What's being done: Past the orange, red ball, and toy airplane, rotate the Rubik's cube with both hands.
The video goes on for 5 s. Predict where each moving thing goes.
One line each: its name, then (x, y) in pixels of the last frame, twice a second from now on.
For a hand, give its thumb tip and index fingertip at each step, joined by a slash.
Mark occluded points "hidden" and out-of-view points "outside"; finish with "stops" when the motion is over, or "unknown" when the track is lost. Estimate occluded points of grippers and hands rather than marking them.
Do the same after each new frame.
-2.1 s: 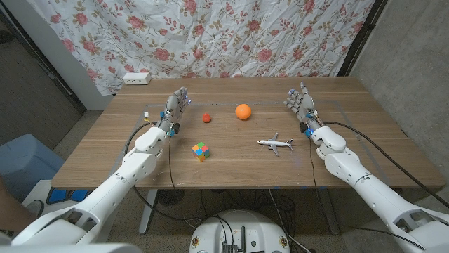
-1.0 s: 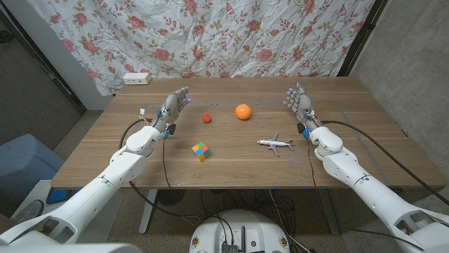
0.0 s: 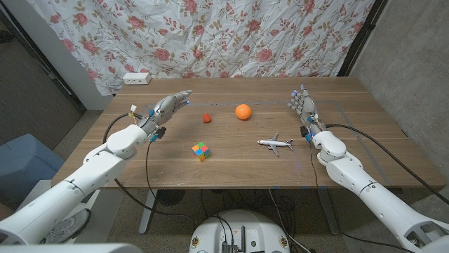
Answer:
left robot hand: (188, 96)/(192, 91) (191, 98)/(195, 93) (195, 105)/(199, 97) (197, 111)/(202, 102) (198, 117)/(205, 106) (197, 123)/(207, 112) (198, 132)/(210, 119) (197, 141)/(212, 126) (195, 147)/(212, 130) (194, 152)/(212, 133) (193, 154)/(212, 135)
right robot hand: (303, 87)/(302, 85) (304, 88)/(302, 86) (304, 91)/(302, 89) (306, 92)/(304, 89) (307, 92)/(305, 89) (308, 92)/(306, 89) stops

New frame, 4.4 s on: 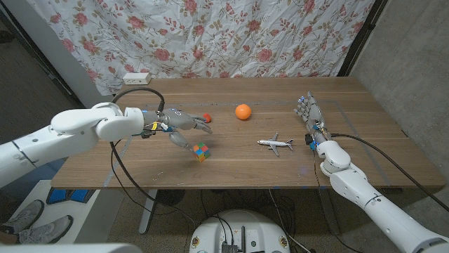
left robot hand: (194, 151)/(212, 133) (193, 153)/(212, 135) (192, 156)/(212, 136) (193, 158)/(212, 139) (194, 158)/(212, 140) (194, 158)/(211, 141) (195, 157)/(211, 142) (196, 156)/(210, 144) stops

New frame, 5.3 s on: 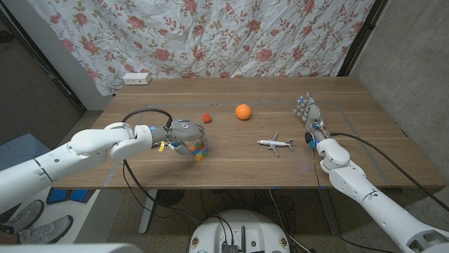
Rubik's cube: (199, 151) (196, 147) (193, 142) (191, 137) (192, 133) (194, 129) (197, 125) (203, 121) (209, 116) (214, 112) (219, 108)
left robot hand: (192, 155)/(206, 145) (190, 150)/(203, 141) (188, 145)/(200, 136) (186, 141)/(198, 131) (187, 137)/(198, 128) (190, 133)/(199, 123) (195, 129)/(200, 118) (201, 125)/(205, 114) (207, 121)/(209, 109) (213, 117)/(213, 105) (217, 113)/(216, 101)
right robot hand: (309, 95)/(307, 93) (308, 94)/(306, 92) (307, 93)/(305, 91) (304, 93)/(302, 90) (300, 91)/(299, 88) (296, 90)/(294, 87) (291, 90)/(289, 85) (288, 89)/(287, 84) (285, 88)/(284, 83) (282, 88)/(280, 83) (276, 89)/(276, 84)

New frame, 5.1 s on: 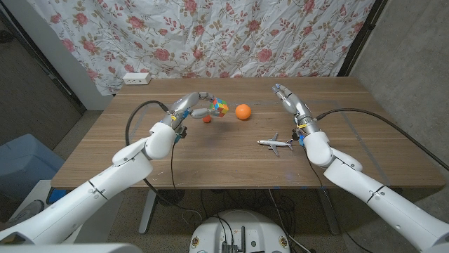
Rubik's cube: (220, 108) (222, 102) (226, 99) (229, 96) (234, 95) (237, 95) (239, 94) stops
left robot hand: (218, 112)/(216, 100) (222, 108)/(218, 95) (226, 104)/(221, 92) (229, 100)/(224, 89) (233, 98)/(229, 89) (236, 98)/(232, 89) (238, 97)/(233, 89) (240, 96)/(235, 89) stops
right robot hand: (274, 89)/(276, 84) (269, 88)/(274, 84) (265, 90)/(270, 83) (260, 92)/(267, 83) (256, 93)/(262, 82) (252, 95)/(258, 82) (248, 97)/(254, 83) (245, 99)/(250, 85) (243, 100)/(248, 86) (241, 100)/(247, 88) (240, 101)/(246, 89)

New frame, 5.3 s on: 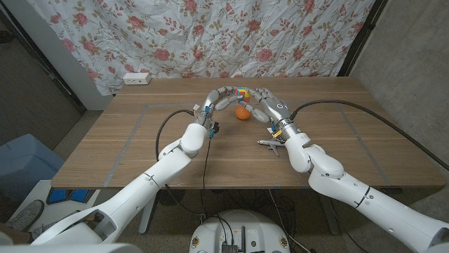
right robot hand: (240, 102)/(246, 90) (240, 105)/(246, 92) (239, 106)/(245, 94) (239, 108)/(244, 95) (238, 109)/(243, 97) (238, 110)/(242, 98) (240, 107)/(244, 96) (244, 103)/(246, 92) (249, 99)/(251, 88) (255, 93)/(256, 84) (260, 89)/(262, 81)

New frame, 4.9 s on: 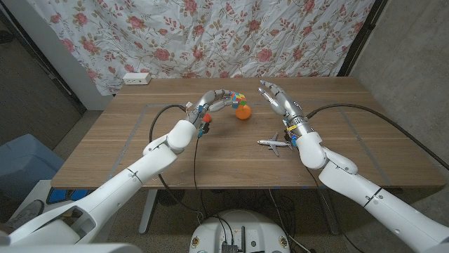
Rubik's cube: (238, 100) (236, 105) (233, 109) (229, 114) (227, 118) (226, 123) (224, 126) (223, 130) stops
left robot hand: (236, 103)/(234, 93) (233, 107)/(234, 98) (230, 111)/(232, 101) (225, 115)/(229, 105) (222, 118)/(227, 110) (220, 122)/(226, 115) (219, 126)/(227, 118) (217, 128)/(226, 121) stops
right robot hand: (259, 89)/(261, 82) (264, 86)/(265, 80) (272, 85)/(272, 80) (280, 84)/(279, 79) (288, 84)/(286, 80) (295, 86)/(293, 82) (299, 86)/(297, 82) (301, 87)/(299, 84) (301, 88)/(299, 85) (300, 90)/(298, 86) (299, 91)/(297, 87)

